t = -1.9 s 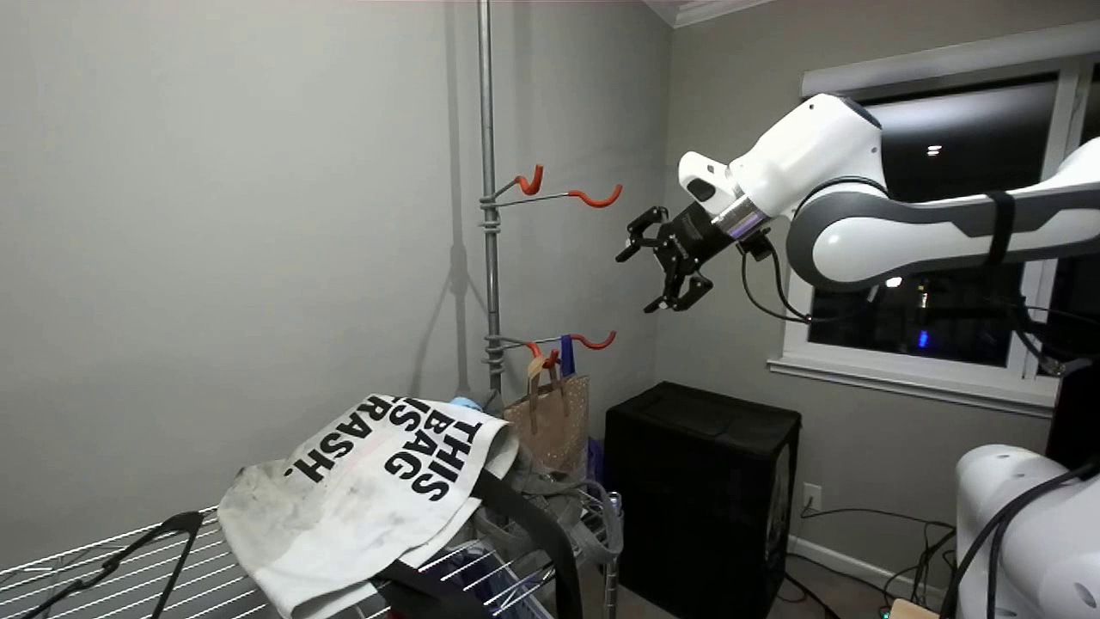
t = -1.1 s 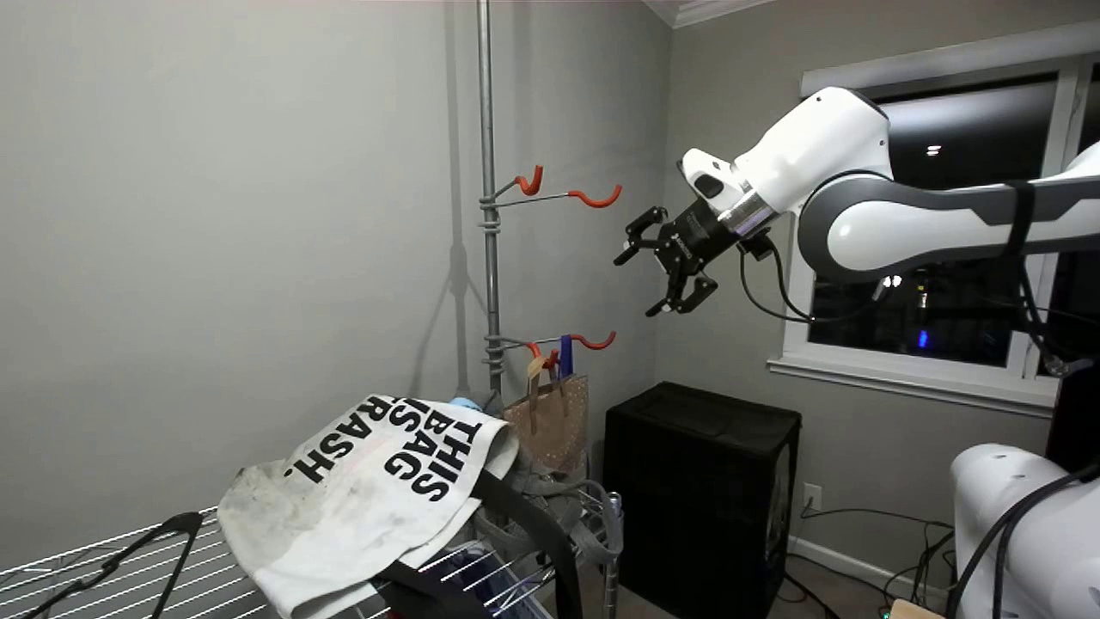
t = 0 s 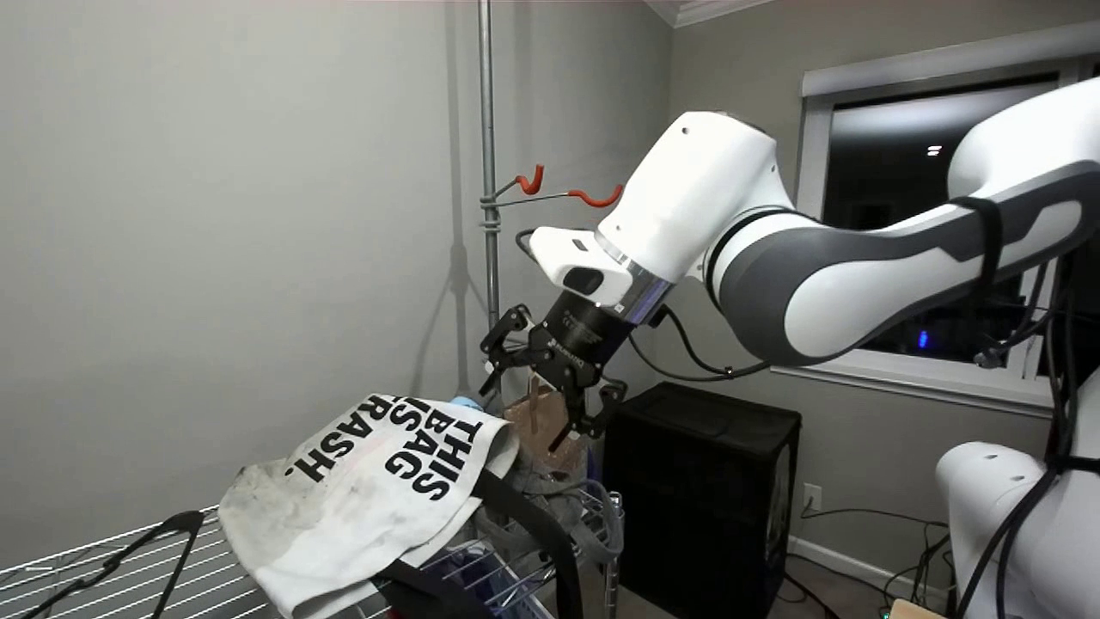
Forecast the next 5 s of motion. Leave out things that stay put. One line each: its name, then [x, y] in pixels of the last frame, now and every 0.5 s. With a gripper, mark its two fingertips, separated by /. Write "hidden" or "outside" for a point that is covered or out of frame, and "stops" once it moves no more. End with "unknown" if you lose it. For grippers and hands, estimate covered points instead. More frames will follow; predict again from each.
gripper: [489, 392]/[550, 443] [472, 451]/[542, 482] [486, 506]/[553, 508] [503, 512]/[558, 499] [500, 510]/[551, 501] [493, 513]/[543, 505] [489, 527]/[540, 519] [481, 555]/[514, 556] [487, 569]/[492, 570] [490, 558]/[490, 558] [467, 375]/[468, 375]

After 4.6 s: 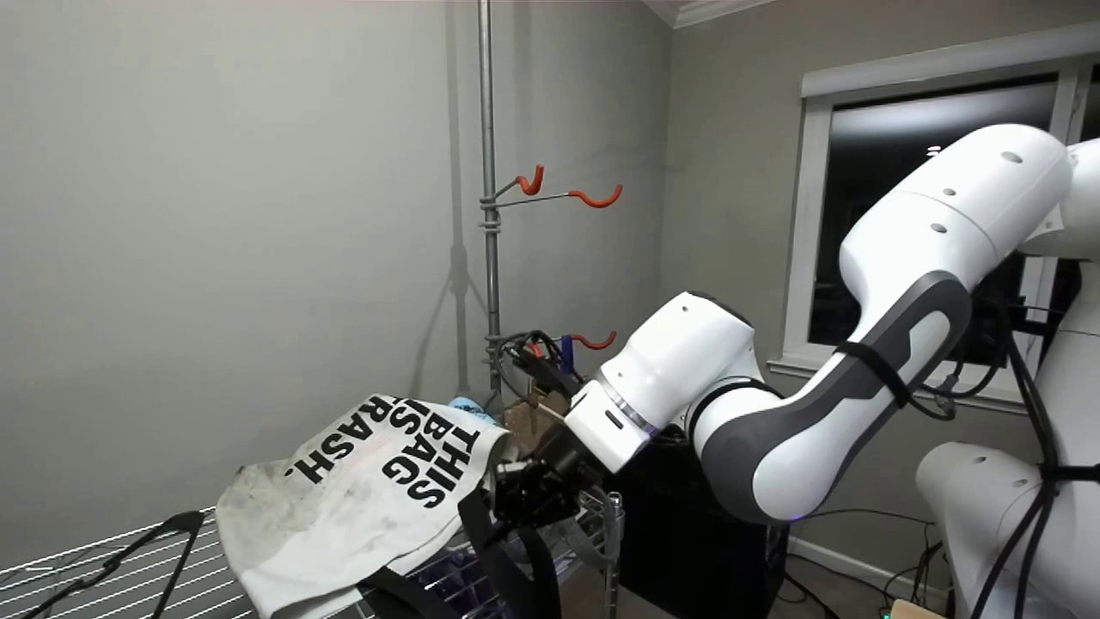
white tote bag with black straps: [369, 511] [381, 486] [392, 462] [441, 410] [503, 368] [552, 322] [597, 272] [606, 276] [599, 293] [595, 300] [590, 309]
gripper: [486, 541]/[487, 541] [469, 337]/[469, 338] [474, 231]/[474, 231] [474, 131]/[474, 131] [492, 76]/[492, 76] [538, 43]/[538, 44] [579, 37]/[579, 38] [586, 78]/[586, 79] [584, 103]/[584, 103] [575, 117]/[575, 118] [566, 133]/[566, 134]

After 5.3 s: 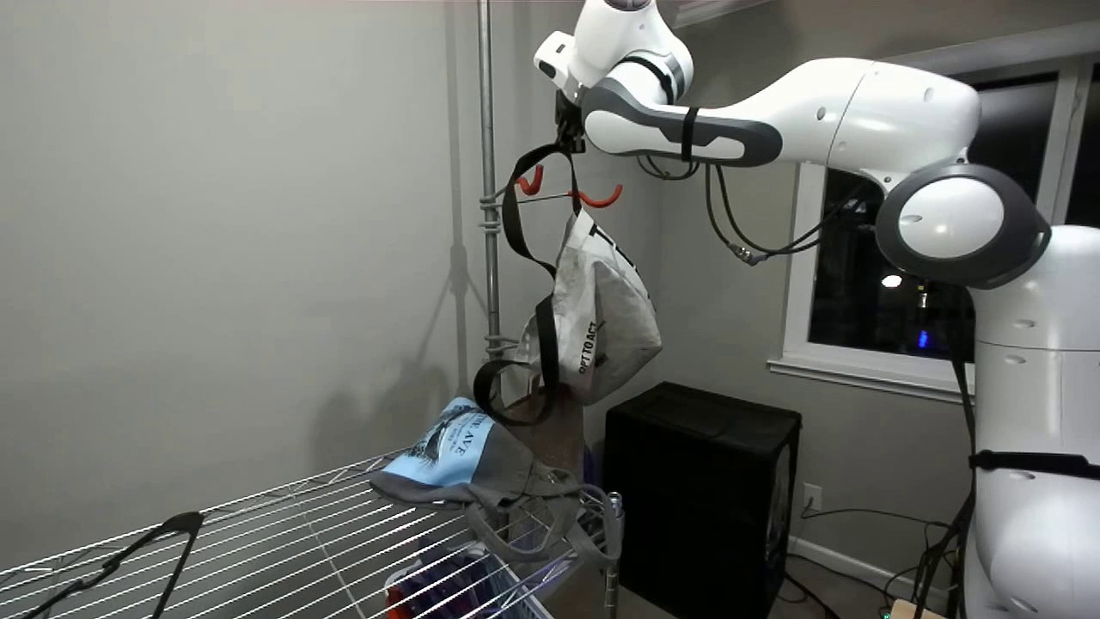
white tote bag with black straps: [588, 315] [590, 327] [586, 371] [580, 394] stops
gripper: [560, 147]/[560, 147] [555, 163]/[555, 163] [554, 151]/[560, 166] [543, 112]/[557, 150] [524, 121]/[547, 169] [504, 201]/[538, 245] [481, 303]/[528, 341] [451, 384]/[513, 418] [488, 460]/[553, 484] [513, 476]/[576, 500] [529, 506]/[589, 533]

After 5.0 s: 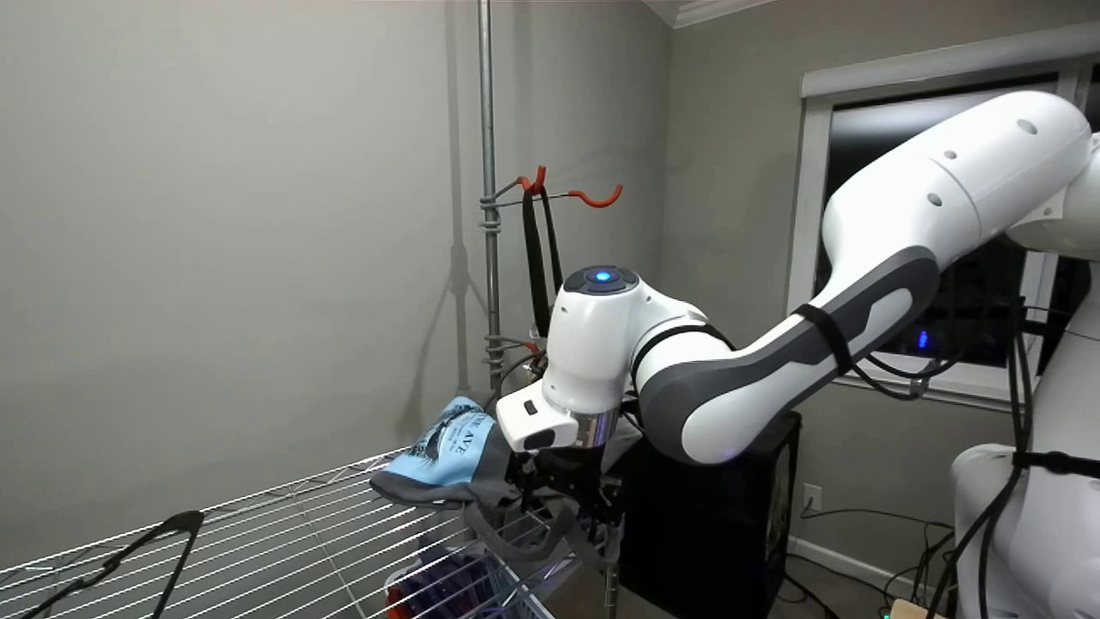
gray tote bag with blue print: [474, 466] [474, 466] [474, 466] [471, 452] [465, 429] [458, 405] [501, 383] [556, 360] [573, 318] [634, 290] [674, 295]
gripper: [529, 506]/[589, 533] [527, 520]/[570, 542] [538, 528]/[552, 536] [539, 527]/[541, 528] [492, 397]/[494, 398] [480, 246]/[482, 248] [507, 122]/[509, 125] [537, 68]/[538, 71] [576, 53]/[577, 55] [654, 42]/[654, 44] [689, 80]/[689, 82]

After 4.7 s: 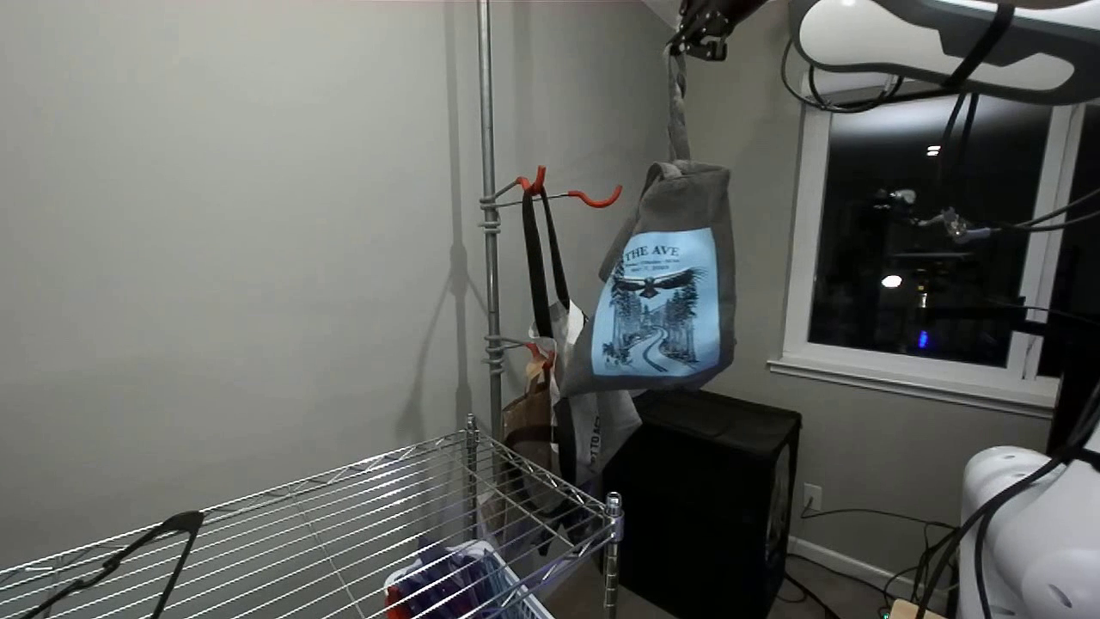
gray tote bag with blue print: [662, 284] [680, 301] [694, 315] [664, 306] [652, 309] [651, 315] [626, 324] [623, 328] [622, 334] [619, 340] [616, 346]
gripper: [671, 48]/[672, 50] [691, 102]/[691, 104] [691, 137]/[691, 139] [658, 133]/[659, 135] [653, 151]/[653, 153] [647, 146]/[647, 147] [628, 162]/[628, 163] [623, 172]/[624, 173] [619, 172]/[619, 173] [604, 181]/[604, 182] [608, 177]/[611, 183]

